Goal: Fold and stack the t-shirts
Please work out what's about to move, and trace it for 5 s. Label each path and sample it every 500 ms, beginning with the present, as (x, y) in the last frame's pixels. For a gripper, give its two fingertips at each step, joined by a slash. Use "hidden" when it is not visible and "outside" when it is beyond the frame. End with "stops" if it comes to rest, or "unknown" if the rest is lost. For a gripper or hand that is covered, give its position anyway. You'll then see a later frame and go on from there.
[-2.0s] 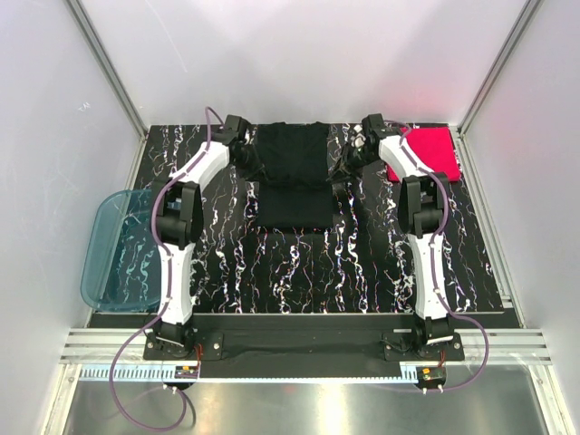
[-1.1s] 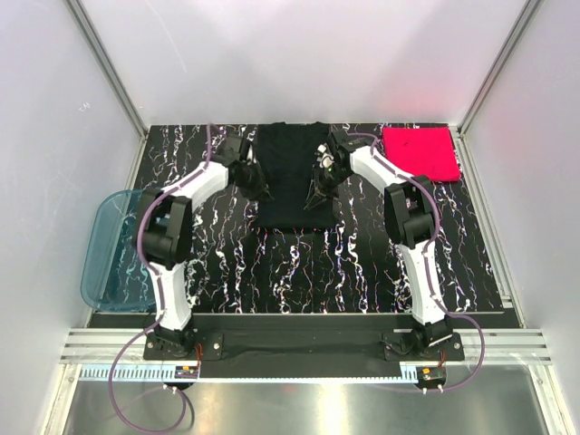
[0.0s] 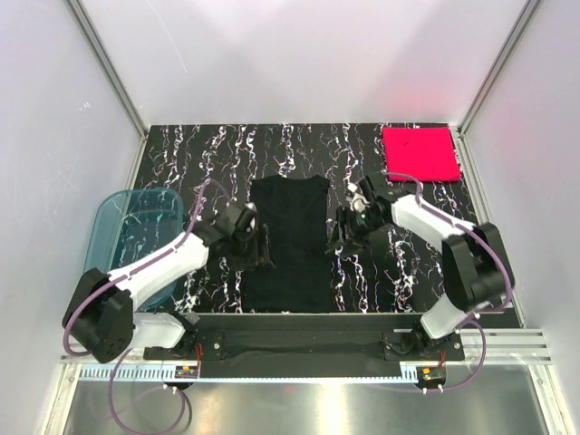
robot's left gripper: (253, 267)/(273, 264) (244, 254)/(260, 253) (253, 250)/(253, 250) (245, 248)/(253, 247) (249, 255)/(252, 255) (253, 287)/(253, 286) (250, 284)/(250, 284) (275, 298)/(275, 298) (250, 306)/(258, 303) (255, 314)/(268, 303) (262, 319)/(270, 310)
robot's right gripper: (327, 251)/(340, 256) (325, 253)/(338, 256) (328, 249)/(328, 249) (326, 245)/(327, 245) (322, 246)/(326, 246) (326, 294)/(326, 294) (333, 286)/(333, 286) (322, 302)/(322, 302) (337, 301)/(345, 302) (343, 303)/(358, 310) (339, 301)/(352, 310)

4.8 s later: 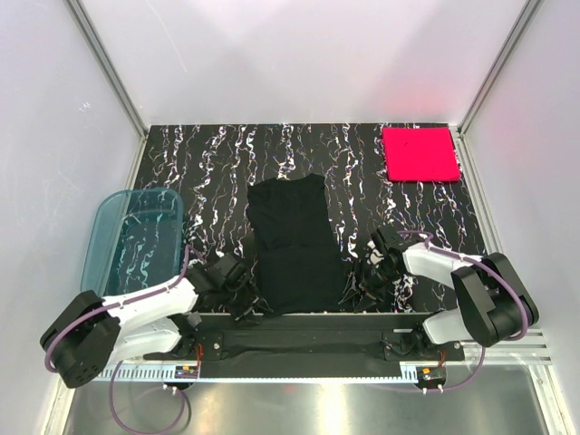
black t-shirt: (293, 245) (293, 245) (293, 245) (294, 241) (299, 250) (301, 259) (299, 249) (298, 231) (304, 213) (305, 209) (302, 215)
robot's left gripper: (260, 320)/(271, 310) (265, 314)/(267, 311) (265, 310)/(265, 310) (267, 297)/(267, 297) (261, 302)/(261, 302) (255, 308)/(255, 308) (255, 283)/(255, 283) (266, 216)/(266, 216) (273, 164)/(283, 159) (280, 176)/(288, 173) (276, 215)/(279, 214)
robot's right gripper: (340, 302)/(354, 310) (338, 301)/(352, 311) (334, 296)/(344, 304) (340, 294)/(340, 294) (343, 300)/(343, 300) (344, 305)/(344, 305) (339, 290)/(339, 290) (333, 237)/(333, 237) (339, 201)/(343, 206) (345, 178)/(367, 190) (307, 214)/(328, 218)

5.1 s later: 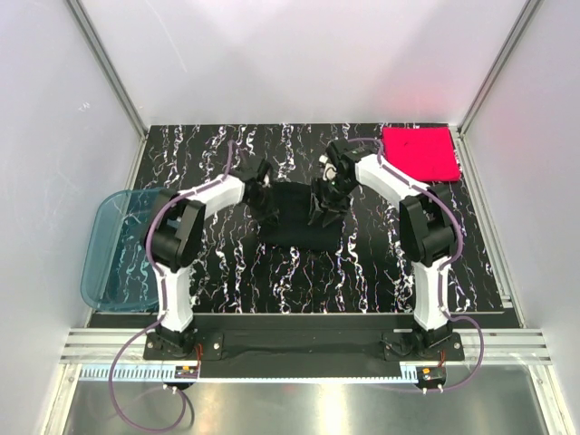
black t-shirt: (302, 216) (304, 252) (304, 252) (304, 252) (304, 252) (305, 250) (308, 253) (307, 254) (305, 256) stops
robot's left gripper: (277, 225)/(279, 224) (276, 261)/(281, 260) (266, 241)/(271, 240) (268, 238)/(272, 237) (271, 250)/(275, 249) (292, 255)/(297, 254) (289, 292)/(292, 291) (301, 291)/(305, 290) (283, 275)/(292, 273) (253, 252)/(261, 248) (247, 237)/(258, 233)
robot's right gripper: (310, 223)/(324, 225) (329, 251)/(332, 251) (336, 265)/(340, 266) (317, 223)/(317, 223) (307, 211)/(307, 211) (314, 205)/(314, 205) (326, 239)/(326, 239) (324, 267)/(324, 267) (330, 243)/(330, 243) (318, 214)/(318, 214) (324, 200)/(346, 209)

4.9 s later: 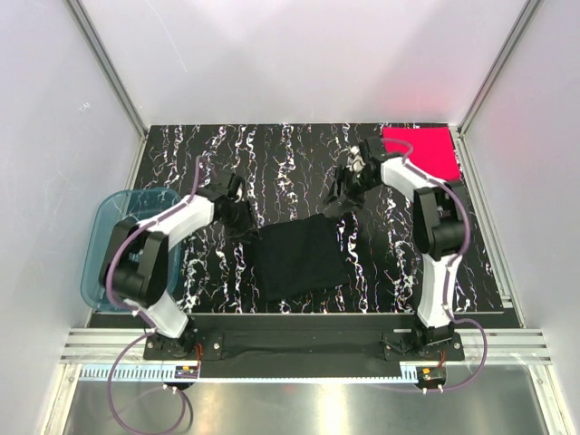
black t-shirt: (301, 258) (301, 258) (301, 258) (301, 258) (295, 254) (293, 253) (292, 253) (289, 254) (303, 239) (341, 201) (382, 161)
robot's left gripper: (249, 240)/(260, 236) (291, 235)/(309, 241) (333, 273)/(345, 291) (341, 275)/(345, 284) (330, 270)/(330, 270) (323, 255)/(323, 255) (321, 253)/(321, 253) (319, 253)/(319, 253) (280, 225)/(303, 236) (232, 240)/(257, 250) (227, 235)/(253, 249)
robot's right gripper: (323, 205)/(337, 212) (361, 190)/(386, 203) (396, 182)/(419, 203) (389, 198)/(410, 219) (379, 203)/(396, 223) (333, 215)/(348, 236) (322, 228)/(336, 245) (312, 225)/(318, 231) (324, 215)/(324, 215) (356, 179)/(356, 179) (386, 126)/(386, 126)

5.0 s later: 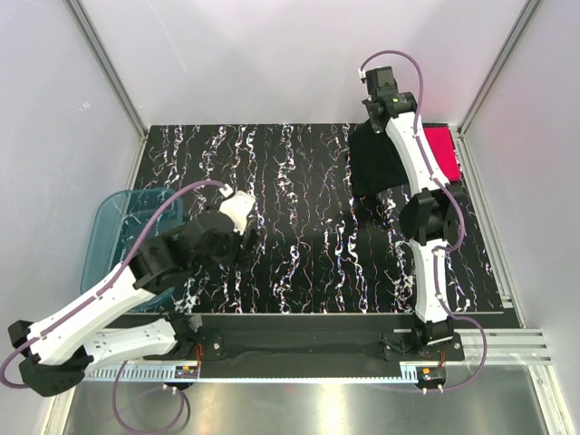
black t-shirt: (384, 159) (397, 155) (401, 154) (408, 146) (411, 145) (416, 146) (418, 149) (418, 151) (420, 151) stops
robot's left gripper: (227, 235)/(254, 249) (224, 231)/(252, 248) (226, 231)/(254, 248) (225, 231)/(253, 247) (224, 231)/(252, 247) (224, 230)/(252, 246) (225, 230)/(252, 245) (225, 228)/(252, 243) (226, 226)/(253, 241) (226, 225)/(254, 238) (230, 227)/(257, 238)
robot's right gripper: (388, 126)/(388, 126) (403, 119)/(403, 119) (405, 118)/(405, 118) (411, 107)/(411, 107) (414, 109)/(414, 109) (422, 111)/(422, 111) (421, 116)/(421, 116) (422, 117)/(422, 117) (433, 120)/(433, 120) (438, 122)/(438, 122) (444, 127)/(468, 125)

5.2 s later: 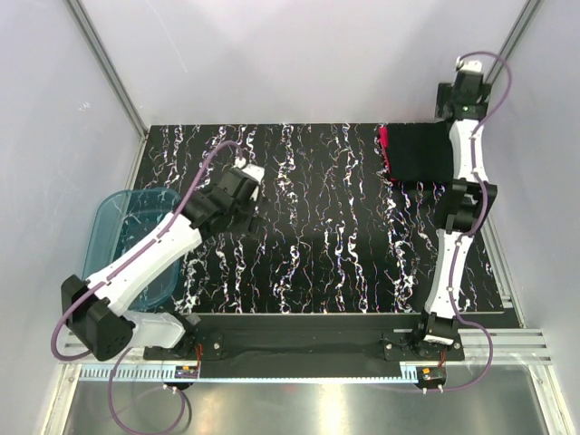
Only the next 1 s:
robot's left gripper: (229, 219)/(257, 229) (204, 217)/(235, 221) (202, 234)/(232, 238)
robot's right gripper: (447, 111)/(476, 111) (426, 105)/(448, 113) (319, 168)/(340, 180)

